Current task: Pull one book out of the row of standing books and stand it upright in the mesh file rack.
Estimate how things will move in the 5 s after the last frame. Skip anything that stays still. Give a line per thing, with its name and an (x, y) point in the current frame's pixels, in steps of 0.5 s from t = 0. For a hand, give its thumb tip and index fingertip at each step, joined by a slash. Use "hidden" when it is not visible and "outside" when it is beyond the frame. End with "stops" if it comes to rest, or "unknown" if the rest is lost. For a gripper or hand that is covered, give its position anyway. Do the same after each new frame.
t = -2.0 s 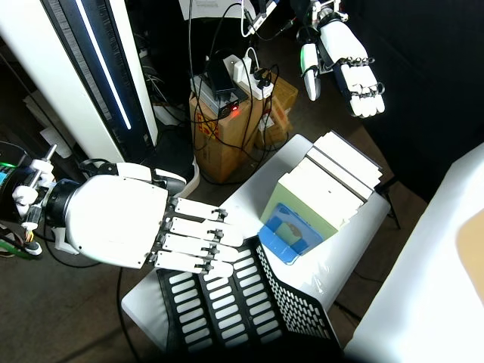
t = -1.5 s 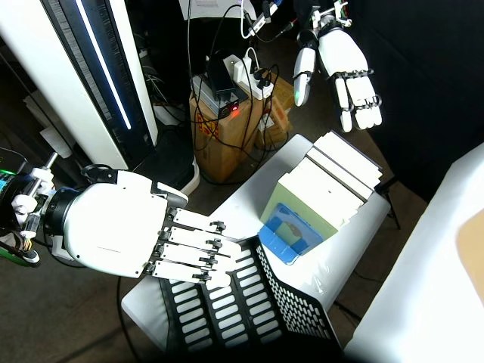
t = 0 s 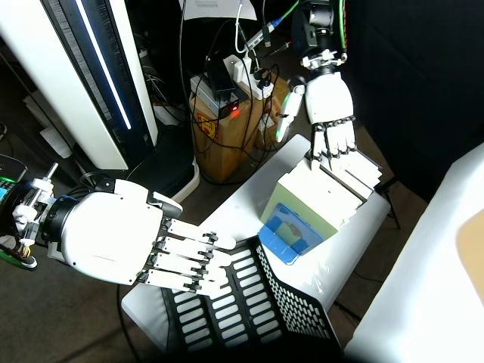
cream hardcover book: (320, 189) (309, 181) (300, 175) (294, 171) stops
left robot hand: (181, 212)/(235, 244) (180, 212)/(234, 244) (180, 212)/(232, 245) (182, 205)/(234, 235) (204, 173)/(251, 183) (234, 161)/(271, 162) (260, 149)/(292, 143) (270, 137)/(313, 128) (272, 127)/(317, 107) (268, 122)/(313, 100) (261, 127)/(299, 109)
right robot hand: (279, 141)/(315, 169) (261, 125)/(294, 157) (246, 112)/(277, 146) (255, 104)/(288, 135) (305, 92)/(349, 110) (322, 90)/(367, 105) (339, 87)/(386, 99) (354, 80)/(402, 87) (355, 79)/(405, 85) stops

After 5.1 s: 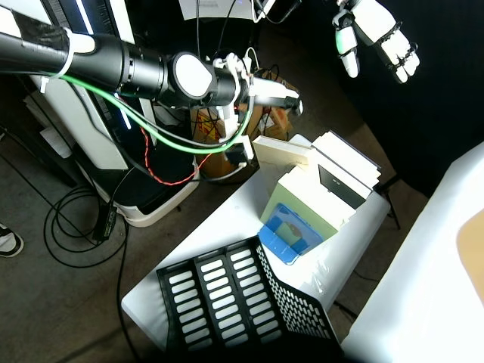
left robot hand: (259, 129)/(296, 111) (257, 150)/(299, 138) (257, 159)/(301, 148) (258, 161)/(301, 150) (259, 162)/(301, 151) (259, 163)/(301, 151) (257, 163)/(298, 151) stops
right robot hand: (354, 76)/(403, 82) (353, 77)/(403, 82) (351, 78)/(400, 84) (352, 79)/(401, 85) (356, 78)/(406, 84) (360, 78)/(410, 84) (361, 77)/(411, 83) (363, 77)/(414, 83) stops

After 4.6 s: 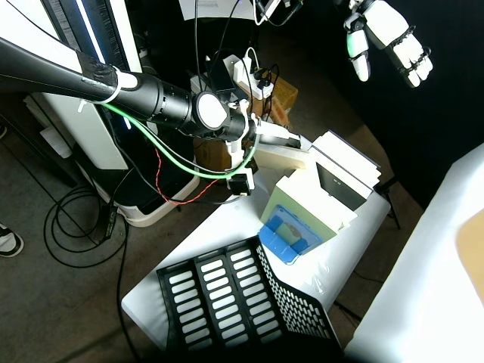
left robot hand: (259, 165)/(298, 152) (259, 166)/(297, 154) (258, 168)/(297, 156) (258, 170)/(297, 159) (257, 172)/(297, 161) stops
right robot hand: (365, 80)/(416, 86) (365, 80)/(416, 86) (365, 80)/(416, 86) (364, 83)/(415, 89) (363, 95)/(413, 105) (360, 102)/(410, 115) (361, 102)/(410, 114) (364, 100)/(414, 112) stops

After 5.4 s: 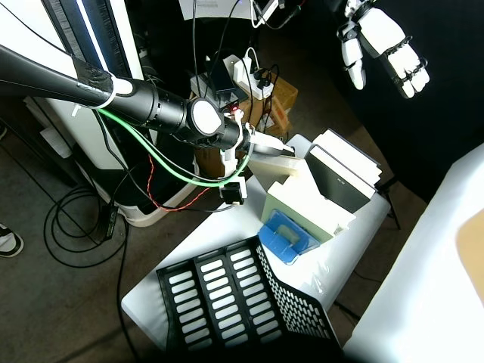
left robot hand: (253, 172)/(293, 160) (253, 169)/(291, 158) (253, 168)/(291, 157) (255, 168)/(291, 157) (255, 168)/(291, 157) (255, 168)/(291, 157) (257, 169)/(293, 157) (260, 171)/(298, 158) (266, 171)/(297, 159) stops
right robot hand: (360, 88)/(410, 97) (358, 87)/(408, 94) (358, 86)/(409, 94) (358, 87)/(407, 94) (357, 88)/(405, 96) (354, 90)/(402, 99) (352, 93)/(401, 102) (352, 95)/(401, 105) (356, 96)/(407, 107) stops

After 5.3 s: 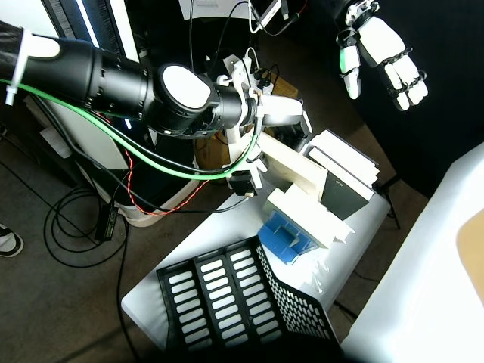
cream hardcover book: (289, 170) (289, 163) (298, 159) (278, 177) (270, 173) (258, 221) (250, 250) (245, 296) (247, 313) (256, 316) (265, 318)
left robot hand: (266, 169)/(296, 150) (265, 167)/(298, 147) (271, 164)/(309, 139) (253, 175)/(292, 156) (247, 167)/(281, 147) (238, 200)/(278, 189) (239, 235)/(280, 225) (237, 270)/(278, 264) (237, 299)/(280, 302) (244, 308)/(288, 315) (252, 317)/(297, 327)
right robot hand: (354, 98)/(405, 110) (355, 98)/(405, 109) (354, 98)/(405, 109) (355, 97)/(408, 107) (355, 98)/(408, 107) (356, 98)/(407, 109) (355, 98)/(404, 109) (354, 98)/(403, 110) (349, 101)/(400, 113) (348, 102)/(399, 114) (346, 103)/(397, 116)

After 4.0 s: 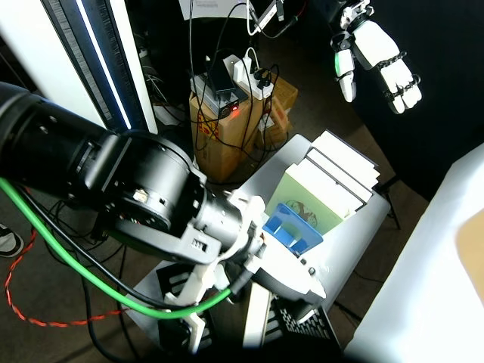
cream hardcover book: (247, 313) (256, 316) (265, 318) (274, 321) (278, 319) (278, 312) (277, 306) stops
left robot hand: (237, 299)/(280, 302) (244, 308)/(288, 315) (252, 317)/(297, 327) (259, 325)/(306, 339) (255, 333)/(357, 327) (237, 309)/(355, 310) (242, 260)/(357, 257) (250, 224)/(348, 226) (260, 197)/(333, 209) (242, 186)/(311, 213) (217, 211)/(289, 250)
right robot hand: (349, 101)/(400, 113) (348, 102)/(399, 114) (346, 103)/(397, 116) (345, 104)/(396, 118) (344, 105)/(395, 118) (343, 105)/(395, 118) (343, 103)/(394, 116) (341, 100)/(393, 111) (338, 95)/(391, 104) (339, 90)/(393, 95) (338, 90)/(390, 95)

